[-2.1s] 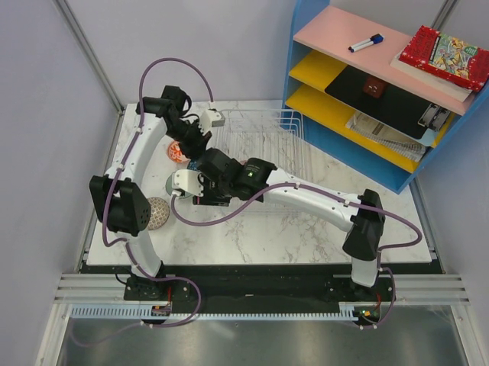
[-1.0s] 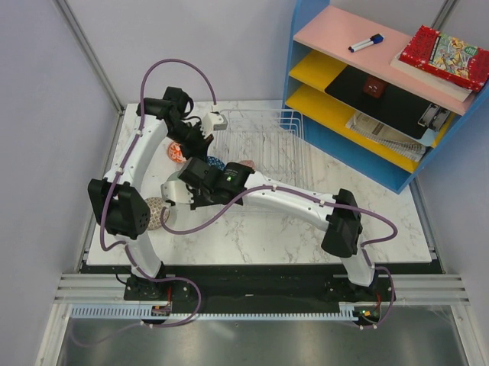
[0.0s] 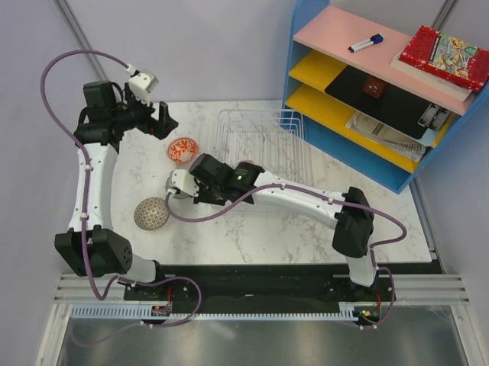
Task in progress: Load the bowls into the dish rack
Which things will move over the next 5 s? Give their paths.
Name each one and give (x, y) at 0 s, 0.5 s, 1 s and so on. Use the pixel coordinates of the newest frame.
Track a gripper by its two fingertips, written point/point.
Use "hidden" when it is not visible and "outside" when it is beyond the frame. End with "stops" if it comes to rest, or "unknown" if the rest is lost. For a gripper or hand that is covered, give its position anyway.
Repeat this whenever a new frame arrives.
red-and-white lattice bowl with blue interior: hidden (248, 137) (263, 146) (269, 161) (272, 163) (274, 166) (277, 166) (279, 163) (279, 162) (270, 162) (268, 167)
white wire dish rack: (261, 160) (261, 160) (261, 160) (261, 160) (261, 160) (261, 160) (261, 160) (261, 161) (260, 162) (251, 163) (251, 163)
robot's left gripper: (157, 110)/(179, 123) (158, 151)/(176, 159) (158, 155)/(175, 165) stops
robot's right gripper: (211, 194)/(211, 194) (242, 146)/(242, 146) (265, 145)/(265, 145) (272, 159)/(272, 159) (272, 160)/(273, 160) (276, 162)/(276, 162) (279, 163)/(279, 163) (281, 160)/(281, 160) (277, 160)/(277, 160) (270, 160)/(270, 160) (268, 165)/(268, 165)

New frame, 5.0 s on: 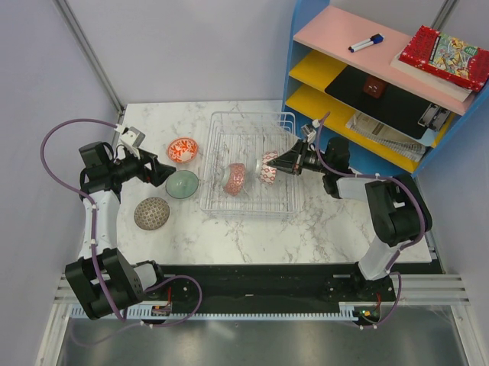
robot's right gripper: (268, 165)/(268, 165) (269, 173)/(269, 173) (270, 173)/(270, 173) (271, 173)/(271, 173) (272, 173)/(273, 173) (269, 172)/(269, 172) (270, 174)/(270, 174) (271, 177)/(271, 177) (270, 177)/(277, 176) (269, 178)/(278, 175) (273, 178)/(284, 173)

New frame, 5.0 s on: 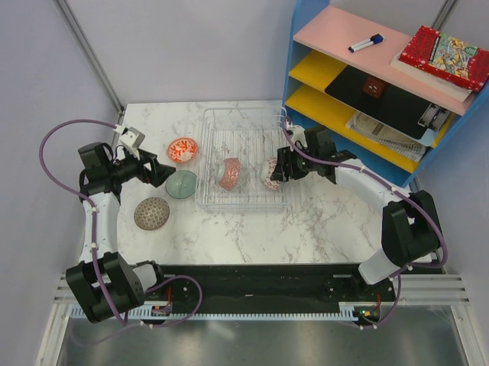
red-and-white lattice bowl with blue interior: (271, 173) (272, 174) (273, 174) (273, 174) (273, 174) (273, 174) (273, 174) (273, 175) (275, 179) (278, 188) (283, 194)
white wire dish rack: (244, 158) (244, 158) (244, 158) (244, 158) (244, 158) (244, 158) (244, 158) (245, 159) (246, 164) (249, 173) (253, 176)
pink speckled bowl: (228, 174) (228, 174) (228, 174) (228, 174) (228, 174) (228, 174) (228, 174) (229, 175) (231, 180) (233, 191) (237, 195)
robot's left gripper: (157, 156)/(174, 168) (157, 156)/(174, 168) (157, 156)/(175, 168) (161, 162)/(178, 174) (176, 167)/(191, 181) (184, 167)/(199, 181) (188, 169)/(203, 183) (195, 176)/(209, 190) (200, 188)/(213, 204) (203, 194)/(214, 212) (210, 194)/(220, 210)
robot's right gripper: (272, 178)/(283, 174) (275, 175)/(288, 170) (286, 171)/(300, 166) (291, 171)/(301, 166) (293, 179)/(301, 174) (292, 177)/(302, 172) (288, 176)/(297, 171) (287, 184)/(293, 181) (292, 189)/(295, 187) (297, 201)/(300, 199) (300, 205)/(303, 202)

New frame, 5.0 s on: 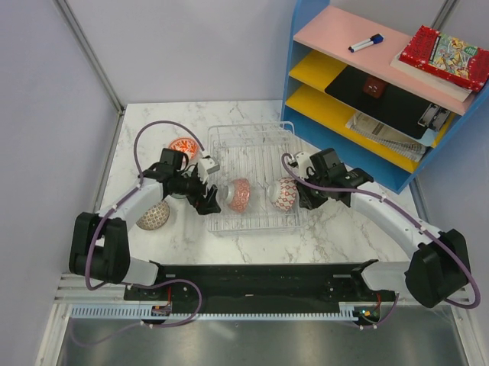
orange floral bowl: (183, 150) (183, 150) (183, 150) (183, 150) (183, 150) (183, 150) (183, 150) (183, 150) (183, 151) (187, 134) (221, 148)
robot's left gripper: (211, 194)/(221, 210) (213, 192)/(224, 208) (210, 178)/(222, 197) (167, 155)/(187, 167) (164, 150)/(182, 157) (162, 140)/(180, 146) (167, 145)/(175, 147) (173, 150)/(179, 152) (177, 147)/(177, 147) (183, 126)/(183, 126) (228, 138)/(228, 138)
robot's right gripper: (300, 205)/(303, 203) (300, 211)/(307, 204) (299, 208)/(307, 199) (295, 168)/(306, 156) (286, 163)/(301, 145) (280, 166)/(297, 146) (278, 166)/(296, 146) (277, 164)/(295, 144) (276, 164)/(295, 145) (259, 153)/(277, 140) (250, 149)/(258, 153)

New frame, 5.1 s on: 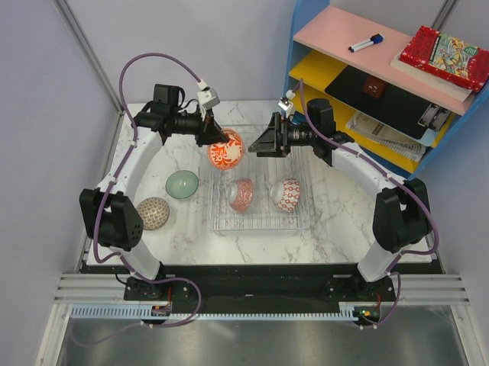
orange floral bowl: (225, 149) (234, 156) (235, 157) (236, 158) (236, 158) (235, 158) (235, 164) (241, 162) (256, 148) (276, 144) (280, 144)
robot's left gripper: (229, 138)/(229, 138) (239, 145)/(239, 145) (239, 146)/(239, 146) (241, 147)/(241, 148) (240, 147)/(240, 147) (239, 147)/(239, 148) (240, 143)/(243, 153) (223, 135)/(229, 153) (178, 150)/(189, 164) (156, 163)/(171, 172) (154, 165)/(170, 175)
robot's right gripper: (250, 149)/(257, 154) (250, 145)/(254, 151) (247, 150)/(251, 155) (246, 155)/(251, 159) (246, 154)/(250, 158) (245, 154)/(248, 159) (244, 159)/(248, 165) (248, 159)/(254, 165) (258, 140)/(270, 143) (272, 142)/(289, 141) (266, 140)/(284, 132)

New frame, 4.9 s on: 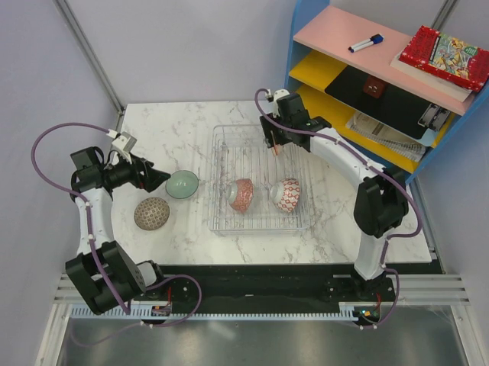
orange floral bowl: (280, 143) (280, 146) hidden hidden hidden (277, 149) (277, 153) stops
pale green bowl: (182, 185) (182, 185) (182, 185) (182, 185) (182, 185) (182, 185) (182, 185) (182, 185) (182, 185) (177, 183) (175, 173)
robot's left gripper: (154, 164)/(169, 174) (156, 165)/(171, 175) (157, 165)/(171, 176) (157, 166)/(172, 176) (157, 166)/(172, 177) (157, 166)/(172, 177) (157, 171)/(172, 179) (153, 176)/(168, 180) (158, 176)/(173, 179) (168, 180)/(169, 180) (165, 170)/(165, 170)
robot's right gripper: (268, 140)/(285, 134) (272, 142)/(287, 131) (274, 150)/(286, 136) (273, 152)/(284, 138) (272, 154)/(282, 139) (269, 165)/(281, 146) (262, 158)/(275, 138) (253, 149)/(270, 129) (251, 151)/(269, 132) stops

